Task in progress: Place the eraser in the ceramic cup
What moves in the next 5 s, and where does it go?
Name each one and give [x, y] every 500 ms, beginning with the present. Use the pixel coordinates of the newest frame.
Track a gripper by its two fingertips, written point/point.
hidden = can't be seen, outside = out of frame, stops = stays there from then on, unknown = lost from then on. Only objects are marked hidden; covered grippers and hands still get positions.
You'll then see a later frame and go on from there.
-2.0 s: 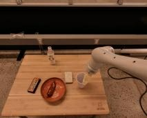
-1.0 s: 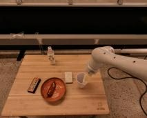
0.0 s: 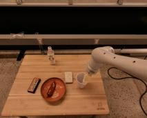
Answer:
robot's right gripper: [83, 83]/[85, 69] [80, 80]/[82, 66] [67, 76]/[69, 62] [56, 77]/[56, 63] [50, 79]/[45, 66] [44, 81]/[37, 68] [44, 81]/[38, 68] [43, 82]/[36, 69] [40, 83]/[31, 72] [36, 84]/[26, 74] [35, 88]/[23, 80]

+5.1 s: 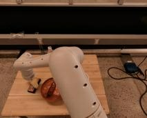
black eraser with orange label: [34, 85] [34, 85] [34, 85] [34, 83] [35, 79] [43, 77] [52, 75] [62, 74] [68, 74] [71, 75] [74, 76]
robot's right gripper: [35, 89]/[23, 81] [35, 89]/[26, 83] [35, 87]/[32, 85] [32, 84]/[31, 84] [33, 80]/[32, 80] [40, 78]/[40, 77] [51, 76]/[50, 75] [60, 75]/[59, 74] [66, 75]/[66, 74] [73, 75]/[73, 74] [73, 79]/[74, 71]

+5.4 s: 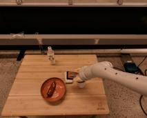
black eraser with orange label: [76, 76] [77, 77] [78, 77] [80, 77] [81, 78] stops
white cup: [82, 80] [82, 80] [82, 80] [82, 80] [83, 80] [83, 80] [83, 80] [84, 80] [85, 80] [86, 81] [87, 81]
robot's right gripper: [73, 83]/[74, 68] [74, 84]/[76, 68] [75, 85]/[76, 68] [71, 83]/[71, 66] [68, 77]/[65, 62] [71, 76]/[67, 63] [72, 80]/[69, 67] [74, 81]/[70, 68] [75, 81]/[72, 69] [77, 83]/[74, 71] [77, 84]/[73, 72]

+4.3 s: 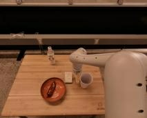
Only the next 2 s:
black eraser with orange label: [82, 78] [82, 78] [82, 78] [81, 77] [80, 73]
robot's right gripper: [77, 82]/[73, 70] [77, 84]/[74, 72] [75, 83]/[73, 74] [74, 78]/[74, 76] [73, 74]/[73, 73]

